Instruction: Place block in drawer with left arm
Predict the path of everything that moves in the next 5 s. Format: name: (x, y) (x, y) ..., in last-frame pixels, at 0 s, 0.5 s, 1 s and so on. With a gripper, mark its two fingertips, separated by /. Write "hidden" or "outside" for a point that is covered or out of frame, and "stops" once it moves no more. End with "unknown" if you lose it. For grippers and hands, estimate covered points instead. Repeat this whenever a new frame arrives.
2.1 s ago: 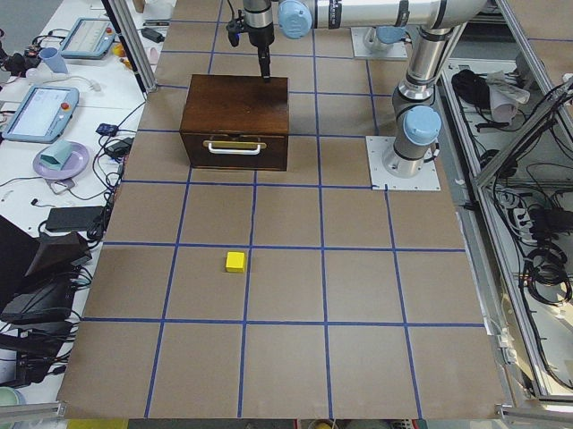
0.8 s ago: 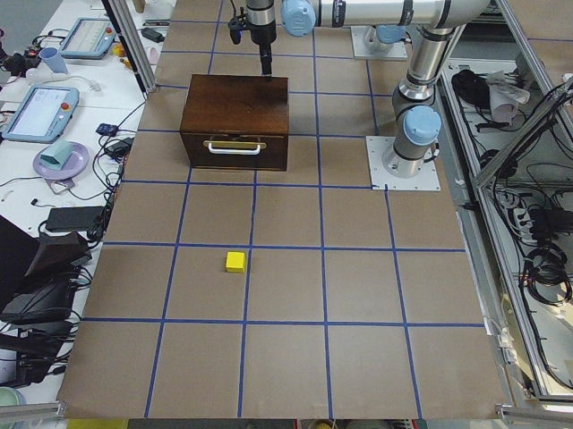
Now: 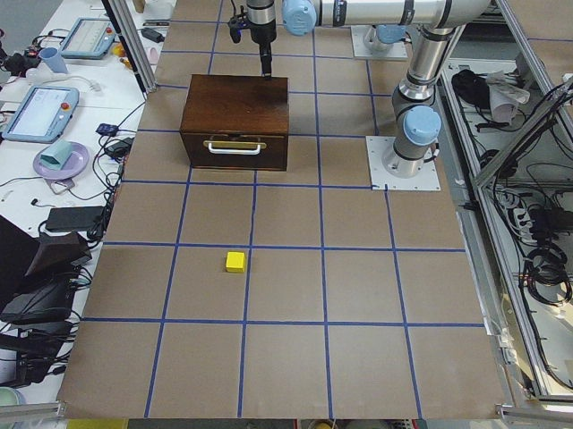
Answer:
robot's left gripper: (268, 81)/(267, 64) (268, 83)/(266, 65) (260, 91)/(257, 72) (251, 120)/(250, 97) (242, 152)/(244, 127) (231, 172)/(235, 147) (229, 178)/(233, 152) (230, 175)/(232, 150) stops

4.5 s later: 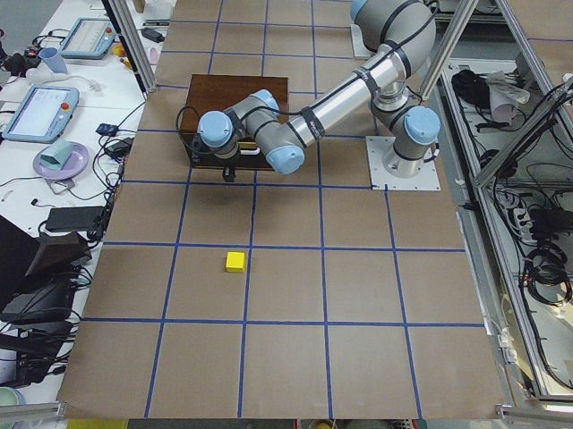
robot's left gripper: (233, 175)/(235, 150) (233, 175)/(235, 150) (233, 175)/(235, 150) (233, 176)/(235, 151) (234, 176)/(235, 151) (231, 178)/(233, 153) (229, 180)/(232, 155) (228, 182)/(231, 158) (226, 183)/(229, 158) (225, 184)/(228, 160) (223, 187)/(228, 163)

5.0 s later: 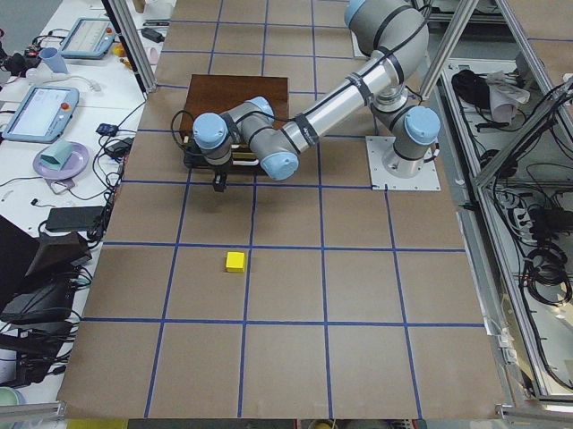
wooden drawer with white handle: (234, 147) (233, 148) (233, 150) (233, 151) (233, 153) (232, 155) (232, 157) (231, 159) (231, 160) stops
robot's left gripper: (223, 187)/(228, 163) (220, 189)/(225, 164) (217, 191)/(223, 167) (215, 192)/(222, 168) (213, 195)/(221, 171) (210, 197)/(219, 173) (208, 200)/(217, 177) (206, 204)/(215, 180) (205, 206)/(215, 182) (203, 209)/(214, 185) (203, 211)/(213, 187)

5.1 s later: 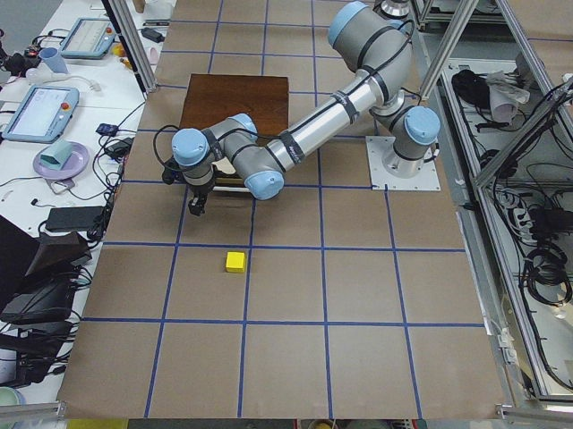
yellow block: (235, 262) (235, 262) (235, 262) (235, 262) (235, 262) (235, 262) (236, 262) (236, 262) (236, 262) (233, 247) (229, 230)
robot's left gripper: (202, 211)/(212, 187) (200, 212)/(211, 188) (204, 206)/(214, 182) (208, 223)/(216, 197) (212, 248)/(217, 221) (216, 263)/(220, 236) (224, 272)/(227, 245) (227, 274)/(230, 248) (229, 273)/(232, 252) (226, 268)/(228, 253) (221, 248)/(223, 233)

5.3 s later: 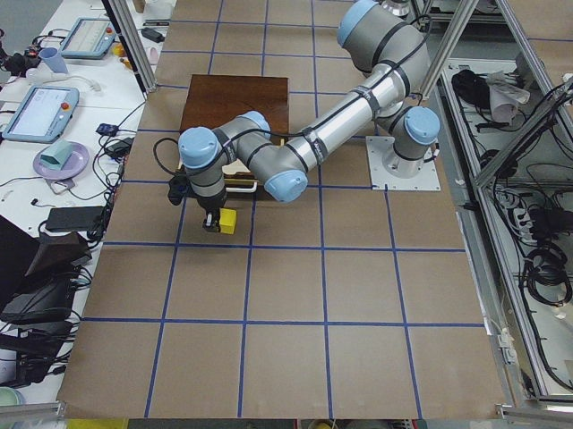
yellow block: (227, 221) (227, 195) (228, 169) (230, 150) (231, 156) (232, 160) stops
robot's left gripper: (217, 230)/(221, 215) (212, 189)/(215, 175) (217, 161)/(217, 146) (226, 161)/(225, 147) (227, 166)/(227, 152) (225, 169)/(226, 156) (223, 171)/(225, 148) (224, 164)/(225, 140) (224, 139)/(225, 117) (229, 105)/(231, 86) (246, 84)/(248, 66)

